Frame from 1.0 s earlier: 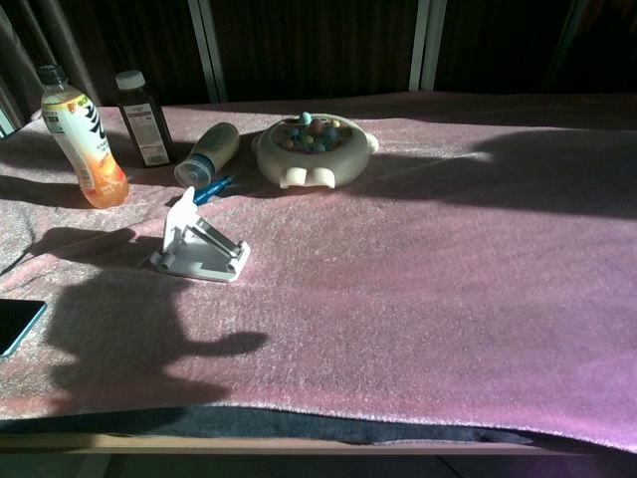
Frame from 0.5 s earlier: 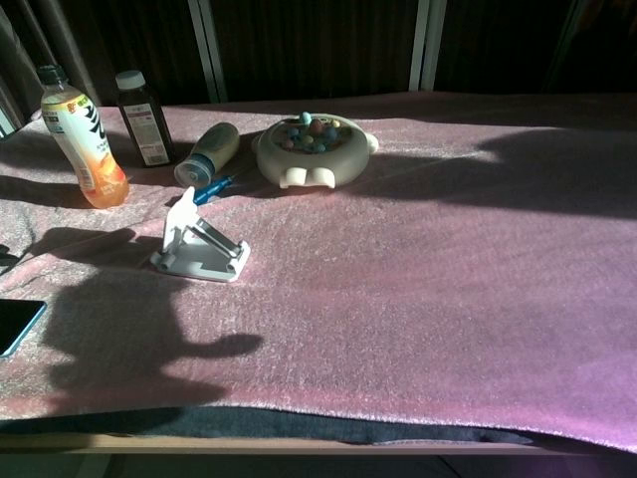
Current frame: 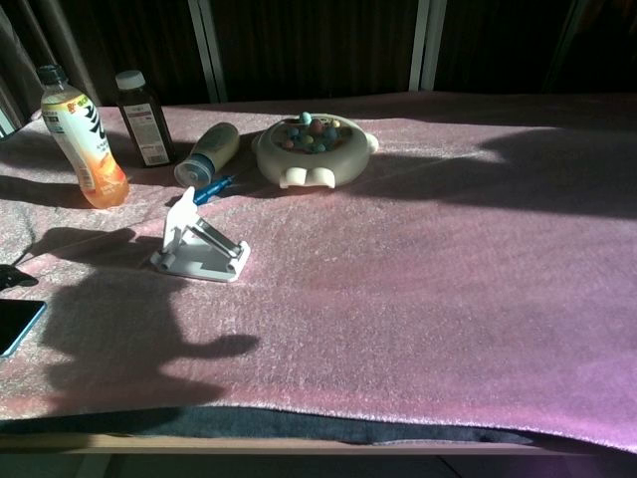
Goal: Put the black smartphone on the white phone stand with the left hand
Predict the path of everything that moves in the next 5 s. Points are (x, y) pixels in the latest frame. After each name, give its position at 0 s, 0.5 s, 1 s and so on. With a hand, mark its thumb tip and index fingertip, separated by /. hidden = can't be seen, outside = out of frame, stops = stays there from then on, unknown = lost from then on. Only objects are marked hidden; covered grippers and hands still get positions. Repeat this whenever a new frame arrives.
black smartphone with blue back: (10, 326) (10, 327) (10, 327) (13, 324) (33, 272) (52, 195) (90, 156) (134, 176) (160, 181) (174, 192) (172, 196)
left black robot hand: (0, 356)/(38, 282) (0, 362)/(30, 297) (0, 358)/(30, 301) (0, 355)/(34, 299) (17, 308)/(54, 243) (43, 218)/(74, 152) (84, 170)/(112, 119) (124, 188)/(147, 121) (151, 194)/(179, 133) (165, 203)/(189, 139) (164, 205)/(186, 142)

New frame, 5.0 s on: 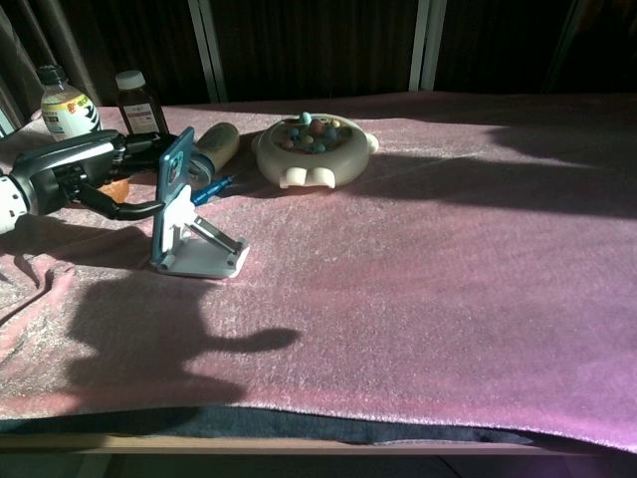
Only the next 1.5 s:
left black robot hand: (164, 205)/(186, 142) (165, 207)/(188, 141) (159, 206)/(186, 129) (128, 190)/(158, 106)

